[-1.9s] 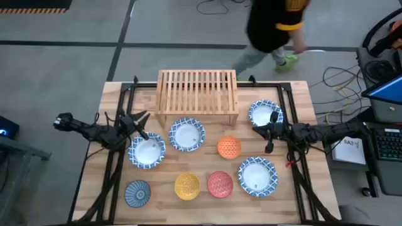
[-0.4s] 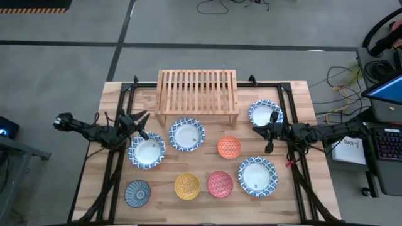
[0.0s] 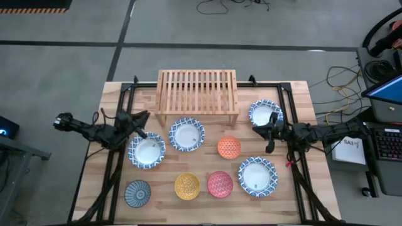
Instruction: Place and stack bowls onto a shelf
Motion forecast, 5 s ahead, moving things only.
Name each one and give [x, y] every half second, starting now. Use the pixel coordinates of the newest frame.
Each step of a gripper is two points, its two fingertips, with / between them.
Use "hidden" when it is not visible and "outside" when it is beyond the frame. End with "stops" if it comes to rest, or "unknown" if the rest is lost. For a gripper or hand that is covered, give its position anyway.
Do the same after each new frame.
robot's left gripper: [148, 112]/[150, 113] [149, 113]/[149, 114] [142, 105]/[143, 106] [147, 114]/[148, 116] [150, 128]/[149, 132] [144, 126]/[144, 130] [140, 123]/[139, 127] [138, 122]/[137, 126] stops
robot's right gripper: [250, 131]/[250, 130] [255, 139]/[255, 139] [242, 133]/[242, 133] [229, 128]/[230, 127] [213, 127]/[213, 127] [197, 144]/[197, 144] [189, 148]/[190, 148] [182, 151]/[182, 151] [179, 152]/[179, 147] [180, 153]/[182, 145] [182, 153]/[184, 144]

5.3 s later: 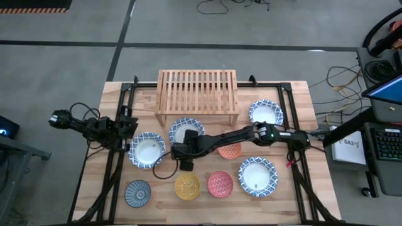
blue and white patterned bowl: [187, 134] [186, 134] [185, 134] [181, 139] [178, 130] [179, 102] [179, 94] [177, 94] stops
robot's right gripper: [183, 154]/[185, 145] [183, 151]/[184, 146] [183, 149]/[183, 149] [179, 152]/[179, 152] [179, 148]/[179, 148] [181, 112]/[181, 112] [180, 104]/[180, 104] [177, 107]/[177, 107] [175, 109]/[176, 105] [174, 111]/[175, 103] [174, 111]/[175, 102]

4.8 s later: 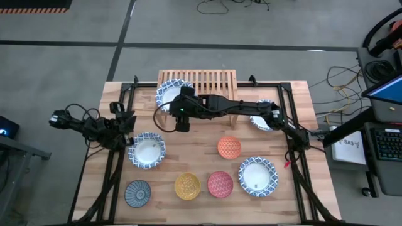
robot's left gripper: [135, 112]/[136, 116] [135, 111]/[136, 115] [135, 110]/[136, 114] [135, 110]/[136, 114] [135, 110]/[136, 114] [135, 110]/[136, 114] [151, 127]/[151, 129] [171, 141]/[171, 141] [175, 139]/[175, 139] stops
robot's right gripper: [175, 112]/[176, 103] [175, 114]/[176, 105] [181, 121]/[181, 120] [180, 115]/[180, 115] [195, 133]/[195, 132] [202, 143]/[202, 143] [203, 147]/[203, 147] [209, 147]/[209, 147] [218, 142]/[218, 142] [219, 141]/[220, 139] [221, 161]/[223, 152]

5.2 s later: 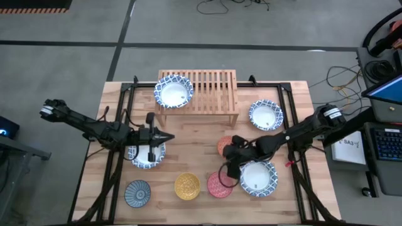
orange patterned bowl: [229, 147] [229, 147] [227, 146] [215, 143] [212, 115] [214, 95] [215, 94] [216, 94] [217, 94] hidden hidden
robot's left gripper: [175, 136]/[175, 136] [174, 134]/[174, 134] [175, 135]/[175, 135] [170, 131]/[170, 131] [166, 130]/[166, 130] stops
robot's right gripper: [223, 164]/[225, 155] [224, 161]/[225, 156] [224, 158]/[224, 158] [212, 158]/[212, 158] [208, 128]/[208, 128] [211, 109]/[211, 109] [212, 104]/[212, 104] [212, 105]/[212, 105] [212, 104]/[212, 104] [212, 105]/[212, 103] [212, 105]/[212, 101]

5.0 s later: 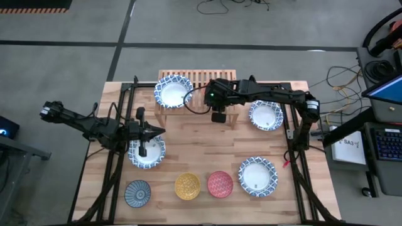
robot's left gripper: [165, 130]/[165, 130] [165, 130]/[165, 130] [165, 130]/[165, 130] [165, 130]/[165, 130] [165, 130]/[165, 130] [166, 132]/[166, 132] [171, 148]/[171, 148] [172, 152]/[172, 152] [170, 158]/[170, 158] [156, 161]/[156, 162] [153, 162]/[157, 168]
robot's right gripper: [212, 105]/[212, 101] [209, 102]/[209, 98] [207, 104]/[208, 101] [218, 107]/[218, 107] [217, 110]/[217, 110] [215, 129]/[215, 129] [222, 131]/[222, 131] [230, 133]/[230, 133] [233, 134]/[233, 134] stops

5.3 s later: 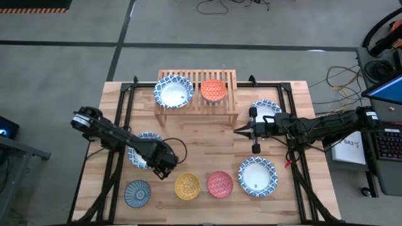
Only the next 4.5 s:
blue and white patterned bowl: [147, 150] [147, 154] [146, 158] [161, 157] [172, 145] [175, 126] [172, 104] [170, 83] [171, 86] [171, 89]
robot's left gripper: [152, 162]/[157, 168] [153, 164]/[155, 166] [153, 170]/[153, 170] [156, 167]/[156, 167] [164, 161]/[164, 161] [174, 138]/[174, 138] [176, 106]/[176, 106] [166, 97]/[166, 97] [167, 95]/[167, 99] [169, 96]/[170, 103]

